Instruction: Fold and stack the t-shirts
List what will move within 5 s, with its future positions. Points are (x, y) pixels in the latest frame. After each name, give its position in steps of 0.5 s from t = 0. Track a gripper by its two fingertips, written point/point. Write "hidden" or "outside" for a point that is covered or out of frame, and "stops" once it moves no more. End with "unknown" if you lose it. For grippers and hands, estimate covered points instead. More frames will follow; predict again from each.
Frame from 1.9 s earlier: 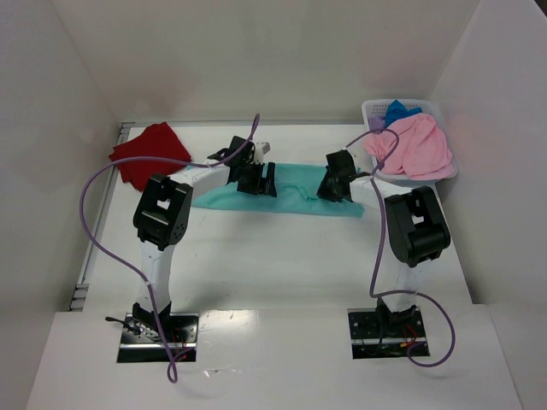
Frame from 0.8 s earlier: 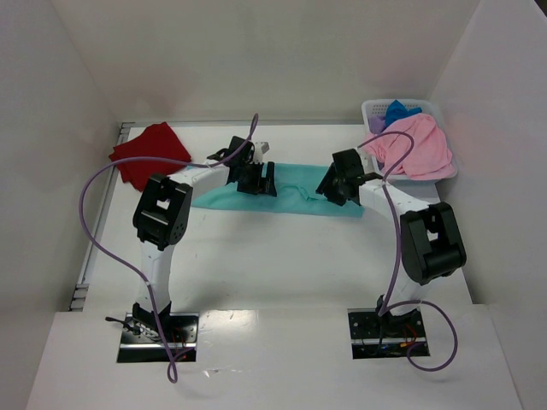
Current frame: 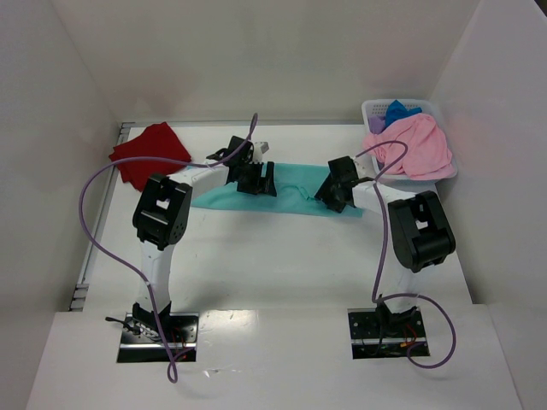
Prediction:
robot's left gripper: (257, 194)/(276, 195) (257, 193)/(275, 195) (258, 194)/(276, 195) (258, 193)/(276, 194) (258, 193)/(275, 194) (258, 193)/(276, 194) (258, 193)/(276, 194) (258, 193)/(276, 194) (258, 193)/(276, 194) (258, 192)/(276, 193) (248, 188)/(268, 190)
robot's right gripper: (318, 199)/(329, 206) (320, 195)/(331, 203) (322, 193)/(328, 198) (325, 192)/(326, 192) (324, 174)/(326, 175) (318, 163)/(329, 173) (322, 138)/(336, 149) (317, 168)/(317, 169) (308, 171)/(310, 172) (305, 165)/(307, 166) (318, 110)/(339, 121)

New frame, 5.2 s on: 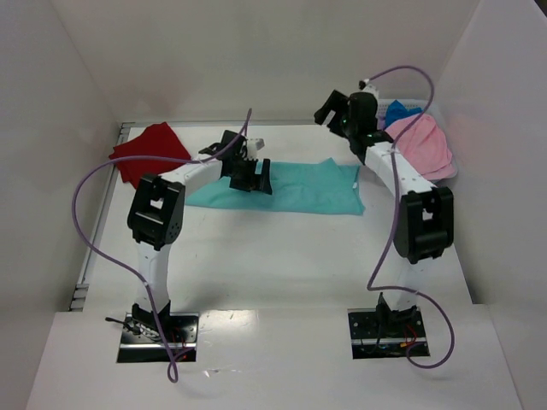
teal t-shirt: (275, 187) (275, 187) (275, 187) (275, 187) (280, 191) (287, 202) (288, 212) (290, 223) (283, 224) (274, 215) (269, 208)
robot's left gripper: (251, 190)/(271, 192) (218, 157)/(233, 175) (204, 166)/(216, 184) (206, 177)/(218, 195) (213, 188)/(226, 205) (229, 212)/(244, 228) (238, 233)/(257, 245) (241, 244)/(261, 256) (240, 248)/(261, 259) (247, 252)/(268, 263) (261, 255)/(281, 265)
robot's right gripper: (316, 114)/(336, 125) (325, 145)/(348, 156) (329, 152)/(352, 164) (329, 157)/(351, 170) (327, 158)/(350, 171) (327, 163)/(350, 175) (326, 181)/(349, 194) (320, 185)/(342, 196) (305, 173)/(327, 183) (271, 158)/(294, 166) (258, 154)/(280, 160)

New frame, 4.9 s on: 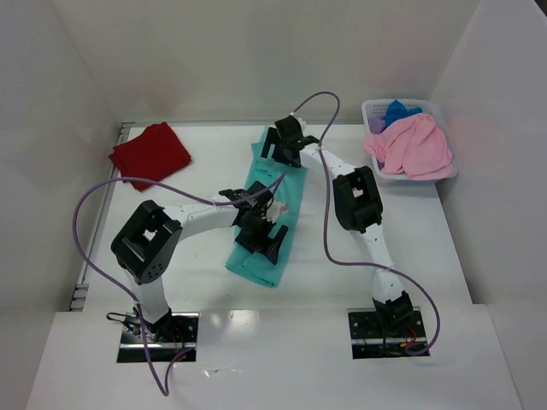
robot's left gripper: (255, 253)/(276, 263) (259, 257)/(280, 266) (253, 234)/(277, 241) (236, 229)/(261, 228) (226, 259)/(250, 253) (222, 276)/(241, 268) (221, 279)/(243, 271) (225, 273)/(246, 267) (230, 272)/(250, 267) (233, 273)/(250, 269) (234, 276)/(247, 274)
robot's right gripper: (264, 157)/(286, 164) (257, 152)/(279, 158) (268, 140)/(292, 145) (294, 193)/(318, 201) (285, 239)/(309, 246) (291, 268)/(312, 277) (289, 269)/(309, 278) (285, 273)/(302, 280) (285, 271)/(300, 278) (285, 271)/(295, 276) (287, 272)/(292, 274)

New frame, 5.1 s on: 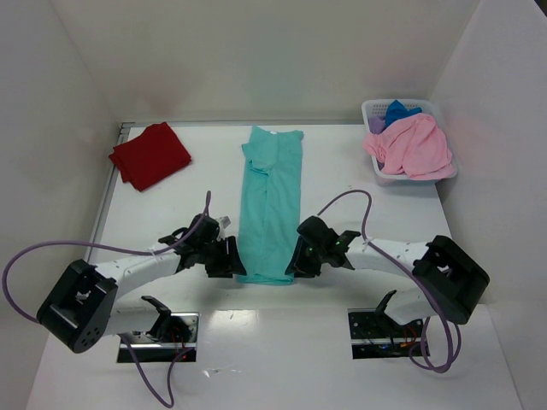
teal t-shirt: (270, 207) (270, 207) (270, 205) (271, 194) (275, 182) (276, 177) stops
robot's left gripper: (233, 275)/(246, 272) (237, 277)/(246, 275) (241, 277)/(241, 277) (250, 249)/(250, 249) (256, 207)/(256, 207) (255, 189)/(255, 189) (254, 184)/(254, 184) (251, 180)/(259, 178) (241, 167)/(258, 162) (277, 190)/(291, 191) (267, 194)/(284, 193)
robot's right gripper: (286, 272)/(292, 275) (288, 273)/(290, 274) (287, 271)/(287, 271) (292, 238)/(292, 238) (298, 202)/(298, 202) (292, 184)/(292, 184) (295, 174)/(295, 174) (294, 175)/(296, 177) (304, 147)/(316, 156) (306, 167)/(307, 168) (292, 181)/(295, 182)

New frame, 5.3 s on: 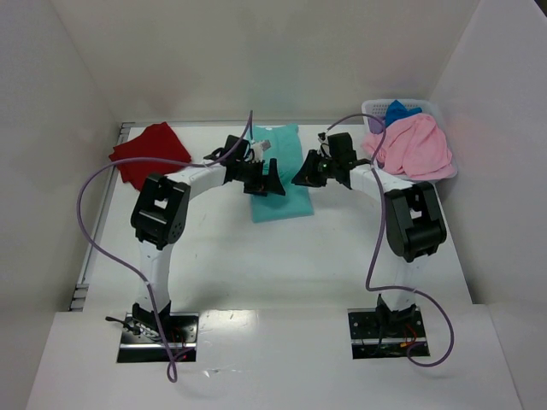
robot's left gripper: (267, 194)/(284, 193) (255, 170)/(272, 167) (252, 159)/(268, 156) (268, 161)/(280, 159) (274, 180)/(285, 176) (264, 178)/(279, 172) (255, 174)/(271, 167) (247, 166)/(264, 161) (239, 163)/(260, 161) (242, 215)/(264, 212) (247, 215)/(266, 211)
robot's right gripper: (292, 181)/(295, 182) (290, 177)/(293, 178) (288, 168)/(291, 170) (303, 152)/(305, 153) (294, 166)/(294, 166) (292, 178)/(292, 178) (296, 177)/(296, 177) (302, 161)/(302, 161) (306, 149)/(313, 151) (305, 196)/(319, 199) (307, 205)/(321, 209)

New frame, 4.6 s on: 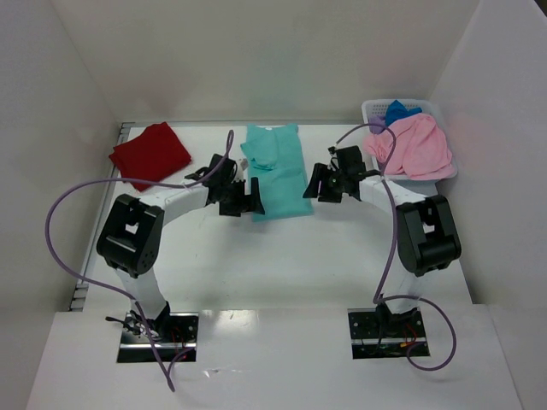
robot's left gripper: (241, 214)/(263, 212) (246, 216)/(266, 212) (247, 217)/(265, 213) (250, 218)/(265, 214) (255, 219)/(259, 218) (254, 221)/(255, 221) (248, 227)/(250, 227) (244, 229)/(254, 227) stops
robot's right gripper: (304, 195)/(318, 199) (307, 205)/(321, 208) (306, 209)/(320, 212) (306, 205)/(313, 207) (308, 208)/(308, 208) (303, 219)/(303, 219) (307, 219)/(307, 219) (303, 219)/(313, 223) (304, 228)/(311, 231) (305, 226)/(313, 230) (305, 224)/(311, 227)

